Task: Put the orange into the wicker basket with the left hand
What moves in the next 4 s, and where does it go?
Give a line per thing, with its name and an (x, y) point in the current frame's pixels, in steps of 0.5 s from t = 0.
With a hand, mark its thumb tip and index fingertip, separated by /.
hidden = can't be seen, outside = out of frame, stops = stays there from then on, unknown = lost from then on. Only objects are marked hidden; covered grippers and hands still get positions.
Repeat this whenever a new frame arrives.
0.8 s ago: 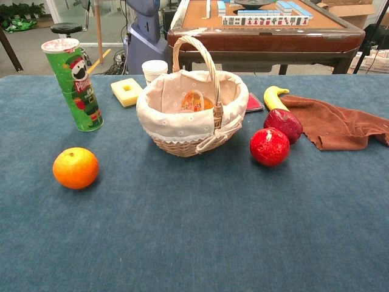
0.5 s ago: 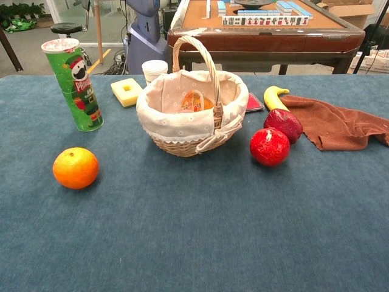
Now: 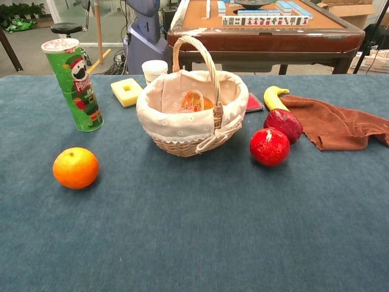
orange: (76, 168) (76, 168) (76, 168) (80, 142) (93, 109) (125, 76) (159, 86) (176, 101) (177, 102)
left robot hand: outside (7, 180)/(56, 120) (61, 185)/(105, 136) (69, 160)/(100, 117) (85, 129)/(107, 88) (118, 98)/(137, 51) (141, 96)/(164, 42) (119, 97)/(139, 36) (23, 112)/(31, 48)

